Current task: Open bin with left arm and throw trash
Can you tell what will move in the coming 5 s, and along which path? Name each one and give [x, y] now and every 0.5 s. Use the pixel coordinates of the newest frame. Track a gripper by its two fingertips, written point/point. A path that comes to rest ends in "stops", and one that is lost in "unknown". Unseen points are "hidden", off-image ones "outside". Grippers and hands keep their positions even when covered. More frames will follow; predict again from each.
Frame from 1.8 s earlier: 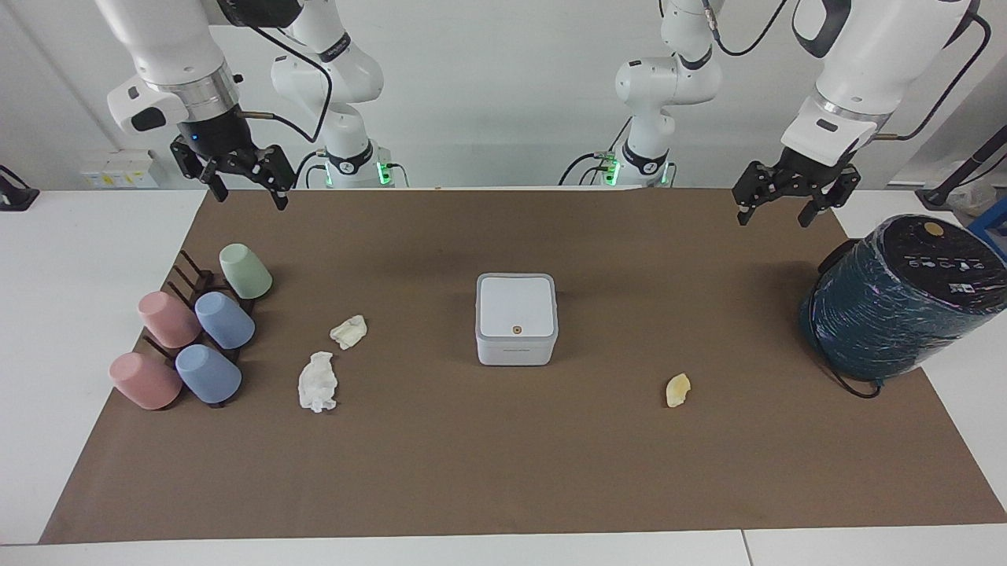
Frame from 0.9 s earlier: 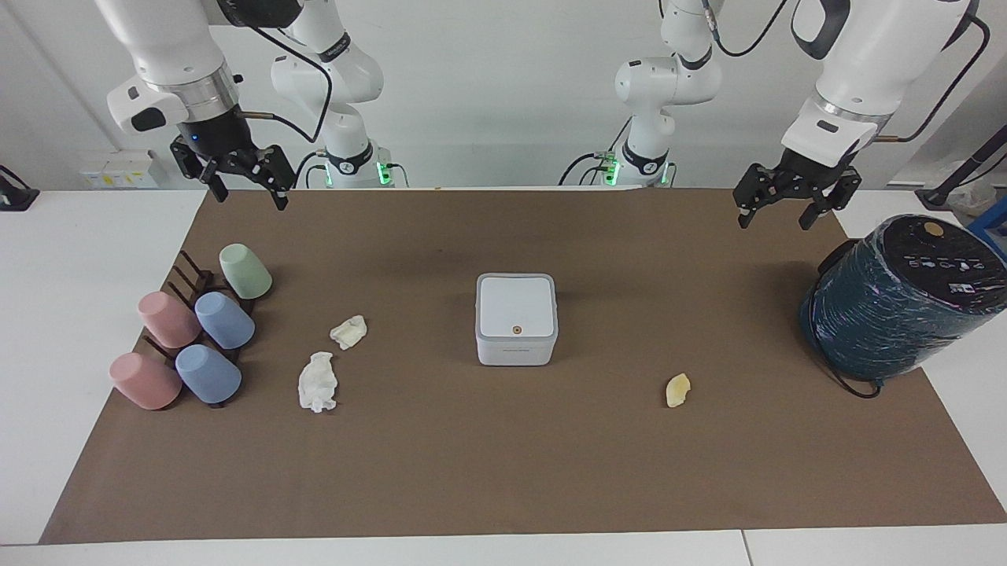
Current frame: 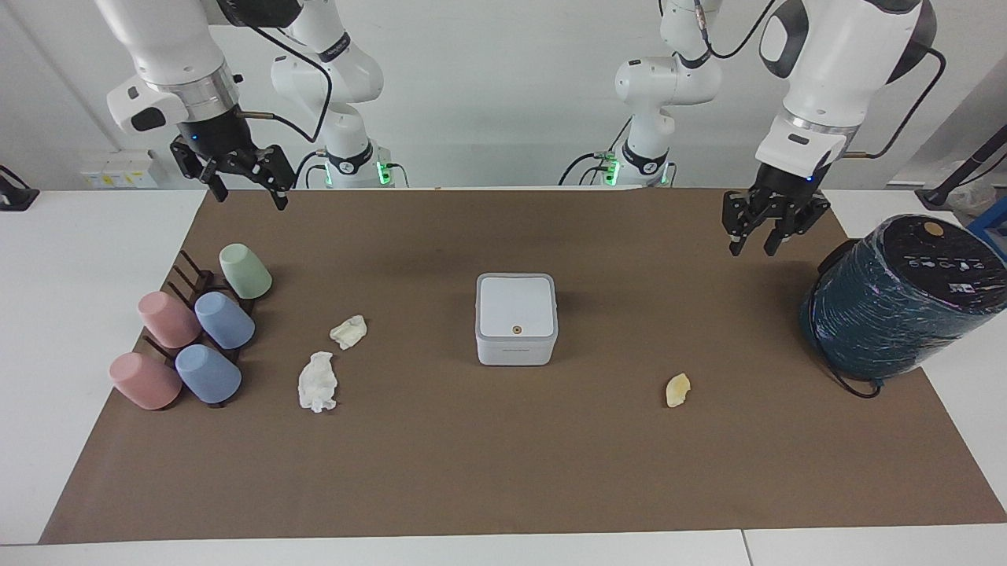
small crumpled paper wad: [349, 332] [349, 332] [349, 332] [349, 332] [349, 332] [349, 332] [349, 332] [348, 333] [354, 332] [373, 328] [428, 315]
robot's left gripper: [735, 252]/[767, 252] [663, 280]/[673, 279] [584, 310]/[591, 309] [556, 318]/[562, 317] [539, 314]/[545, 313] [516, 321]/[523, 321] [509, 326]/[519, 325] [537, 325]/[551, 322] [620, 340]/[633, 335] [697, 355]/[728, 349] [705, 361]/[752, 361]
robot's right gripper: [225, 198]/[280, 206] [225, 198]/[280, 206] [225, 198]/[280, 206] [225, 198]/[280, 206] [220, 211]/[276, 218] [255, 269]/[305, 275] [298, 307]/[342, 311] [317, 333]/[360, 336] [349, 332]/[365, 333] [365, 324]/[367, 324] [431, 311]/[432, 311]

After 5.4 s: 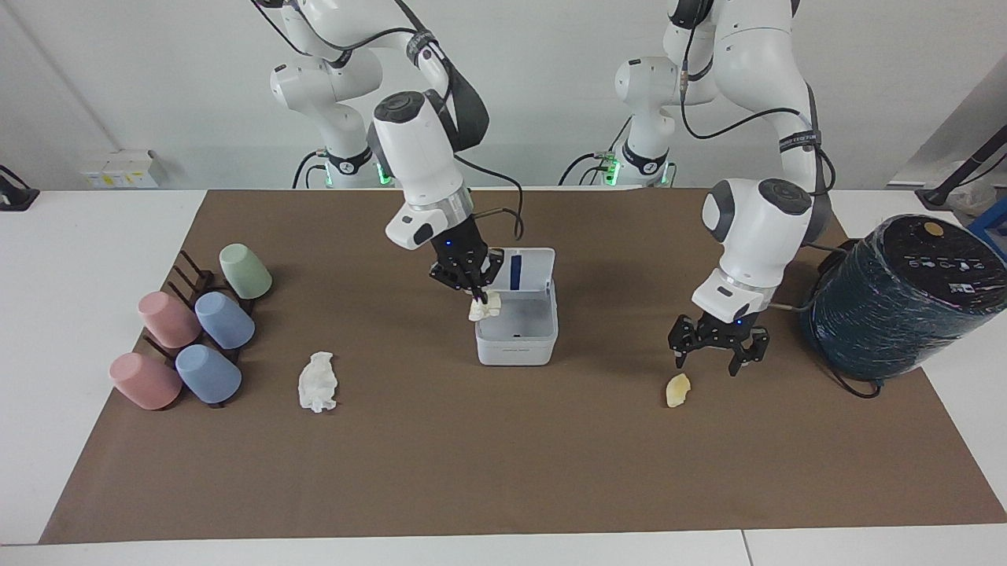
small crumpled paper wad: [485, 307] [504, 310] [502, 321] stops
large crumpled white tissue: [318, 384] [318, 384] [318, 384] [318, 384] [318, 384] [318, 384] [316, 386] [317, 395] [317, 397] [315, 369] [357, 333]
yellow peel scrap: [677, 390] [677, 390] [677, 390] [675, 390] [674, 391] [679, 391] [665, 377] [593, 343] [541, 324] [525, 319] [520, 320]
robot's left gripper: [682, 366]/[732, 373] [657, 370]/[703, 381] [647, 367]/[692, 379] [653, 373]/[682, 380] [670, 379]/[675, 380] [683, 382]/[684, 382] [670, 363]/[671, 363] [588, 327]/[589, 328] [529, 303]/[531, 304] [508, 294]/[542, 302] [543, 290]/[581, 297]
robot's right gripper: [482, 302]/[484, 302] [488, 300]/[513, 295] [411, 321]/[461, 317] [315, 333]/[369, 332] [282, 362]/[334, 359] [277, 387]/[325, 382] [286, 390]/[332, 385] [309, 393]/[323, 391] [310, 392]/[313, 392] [300, 363]/[302, 362] [341, 325]/[344, 325]

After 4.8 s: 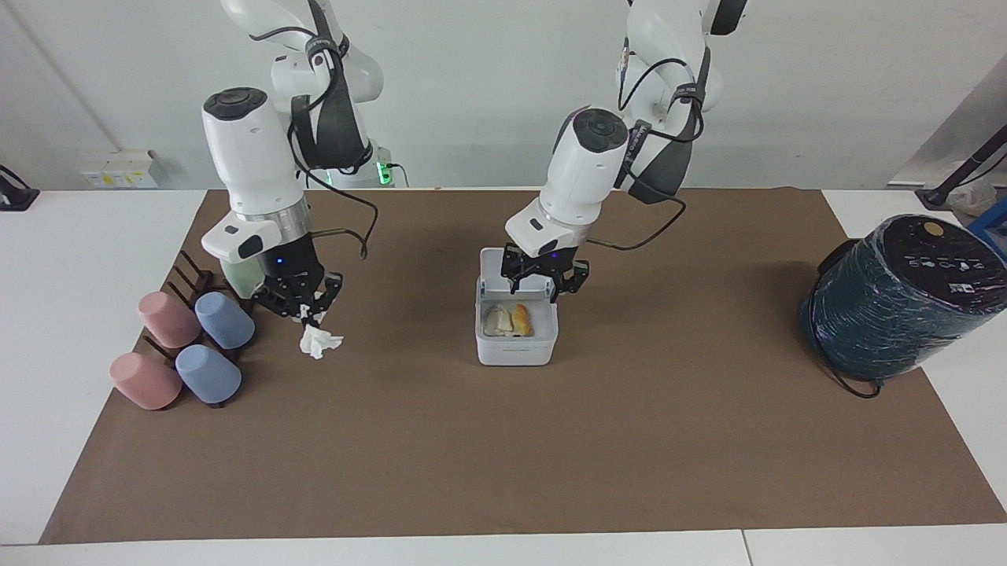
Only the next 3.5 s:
large crumpled white tissue: [318, 336] [417, 327] [501, 315] [510, 320] [521, 314] stops
robot's left gripper: [515, 292]/[551, 300] [623, 295]/[665, 295] [737, 243]/[779, 241] [759, 191]/[806, 188] stops
robot's right gripper: [311, 332]/[314, 331] [408, 323]/[411, 322] [496, 308]/[499, 307] [481, 310]/[518, 300] [437, 302]/[488, 293] [368, 263]/[423, 261] [305, 247]/[363, 249] [246, 221]/[305, 227]

